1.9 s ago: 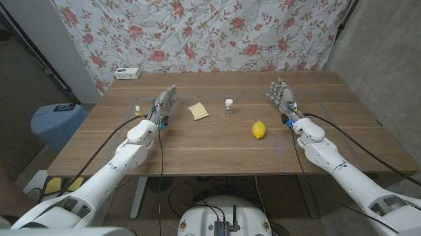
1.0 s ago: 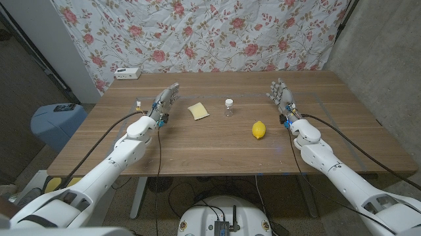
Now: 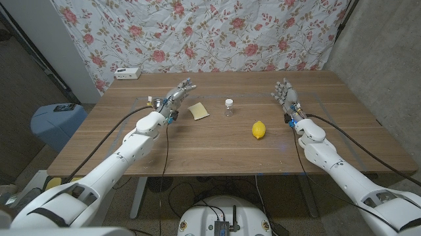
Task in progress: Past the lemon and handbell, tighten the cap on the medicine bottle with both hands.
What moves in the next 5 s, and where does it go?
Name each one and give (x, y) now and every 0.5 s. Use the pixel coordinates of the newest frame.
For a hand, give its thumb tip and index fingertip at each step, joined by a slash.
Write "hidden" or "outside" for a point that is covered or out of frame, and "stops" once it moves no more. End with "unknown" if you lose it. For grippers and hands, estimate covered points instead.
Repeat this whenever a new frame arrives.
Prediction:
left robot hand: (196, 86)/(189, 78) (204, 89)/(194, 75) (211, 91)/(201, 75) (217, 94)/(207, 77) (222, 99)/(212, 81) (225, 102)/(215, 82) (227, 103)/(217, 82) (229, 105)/(218, 83) (231, 106)/(219, 85) (232, 108)/(220, 87) (233, 109)/(221, 89)
right robot hand: (288, 82)/(285, 79) (290, 82)/(287, 79) (292, 82)/(290, 79) (294, 83)/(292, 78) (296, 83)/(293, 78) (298, 83)/(295, 79) (299, 84)/(296, 79) (300, 84)/(297, 80) stops

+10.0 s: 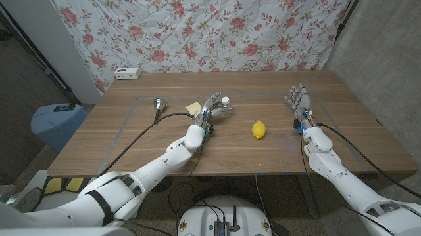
clear medicine bottle with white cap: (226, 106) (228, 104) (229, 102) (231, 102) (232, 102) (234, 101) (236, 101) (237, 100) (239, 100) stops
left robot hand: (232, 108)/(221, 92) (232, 106)/(222, 90) (234, 105)/(224, 89) (235, 105)/(225, 89) (237, 104)/(227, 89) (239, 104)/(230, 88) (241, 104)/(232, 88) (243, 104)/(235, 87) (244, 103)/(237, 87) stops
right robot hand: (303, 88)/(301, 83) (302, 87)/(299, 83) (301, 86)/(298, 81) (298, 84)/(295, 80) (292, 81)/(289, 77) (285, 78)/(282, 73) (282, 75)/(278, 71) (276, 73)/(272, 70) (269, 73)/(263, 68) (263, 72)/(262, 71) (253, 73)/(254, 72)

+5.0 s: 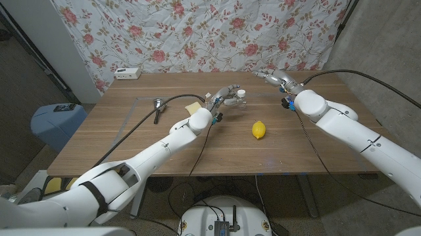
right robot hand: (253, 73)/(254, 72) (250, 76)/(256, 73) (248, 79)/(256, 73) (246, 81)/(254, 74) (245, 84)/(253, 76) (244, 87)/(251, 79) (244, 89)/(251, 81) (244, 91)/(250, 83) (243, 93)/(250, 85) (243, 95)/(251, 87) (242, 96)/(251, 89)

